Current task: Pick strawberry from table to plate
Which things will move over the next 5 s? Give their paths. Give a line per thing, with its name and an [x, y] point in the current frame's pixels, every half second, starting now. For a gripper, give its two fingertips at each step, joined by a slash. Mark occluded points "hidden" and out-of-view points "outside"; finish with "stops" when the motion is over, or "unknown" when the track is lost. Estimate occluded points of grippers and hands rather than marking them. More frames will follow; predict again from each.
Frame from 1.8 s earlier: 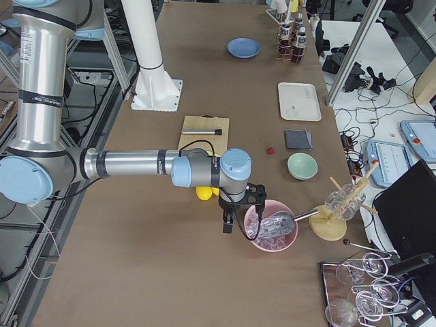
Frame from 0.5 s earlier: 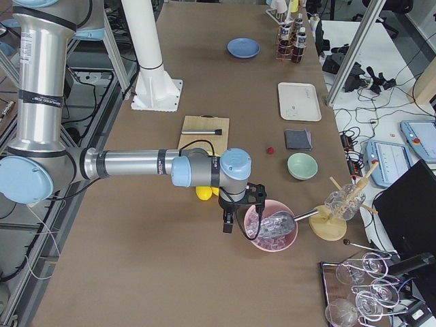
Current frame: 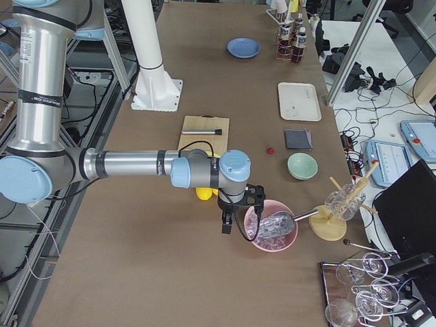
blue plate: [243, 48] [243, 48] [243, 48] [243, 48] [243, 48] [243, 48] [243, 48] [243, 48] [244, 51] [245, 57] [246, 63]
robot's left gripper: outside outside outside outside/[249, 0] [251, 12]/[250, 16] [251, 30]/[249, 34] [249, 36]/[247, 40] [248, 39]/[246, 41] [245, 44]/[245, 44] [246, 43]/[245, 44] [245, 54]/[245, 54]
robot's right gripper: [228, 206]/[226, 230] [227, 207]/[225, 230] [232, 202]/[231, 225] [245, 187]/[249, 209] [246, 172]/[249, 191] [246, 167]/[249, 185] stops

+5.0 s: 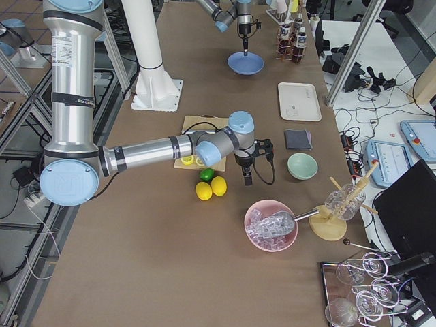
blue plate: [246, 63] [245, 78] [243, 91] [244, 94] stops
robot's left gripper: [246, 56]/[246, 56] [244, 74]/[244, 74] [242, 82]/[242, 82] [243, 83]/[243, 84] [248, 66]/[249, 69] [249, 46]/[249, 50] [249, 41]/[249, 45] stops
robot's right gripper: [246, 166]/[249, 184] [246, 166]/[248, 184] [246, 166]/[248, 184] [246, 166]/[248, 184] [249, 159]/[252, 176] [258, 141]/[262, 156] [267, 135]/[271, 149] [272, 141]/[275, 154] [272, 145]/[274, 156] [270, 145]/[272, 155] [270, 147]/[271, 152]

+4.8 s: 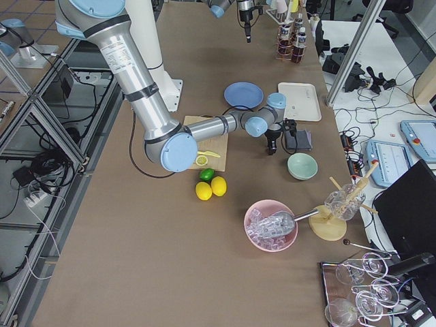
red strawberry: [270, 151] [265, 136] [259, 121] [253, 110] [246, 103] [239, 96] stops
robot's left gripper: [249, 39]/[249, 43] [251, 36]/[250, 40] [257, 15]/[256, 20] outside outside outside stops
robot's right gripper: [269, 146]/[271, 155] [270, 141]/[270, 146] [263, 123]/[263, 127] [252, 100]/[251, 105] [241, 95]/[240, 98] [239, 94]/[238, 98] [242, 96]/[241, 99] [243, 96]/[242, 100] [247, 90]/[244, 100] [262, 89]/[262, 100] [273, 121]/[279, 134]

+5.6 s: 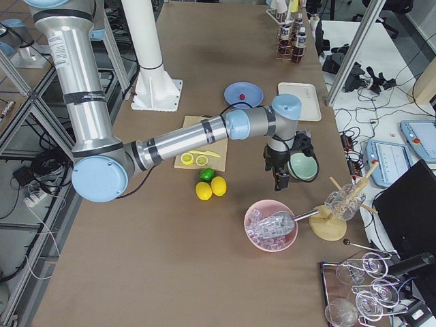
robot's right gripper: [268, 171]/[277, 190] [252, 213]/[257, 237] [242, 225]/[244, 251] [239, 230]/[241, 256] [240, 232]/[242, 258] [240, 231]/[241, 257] [236, 231]/[237, 257] stops

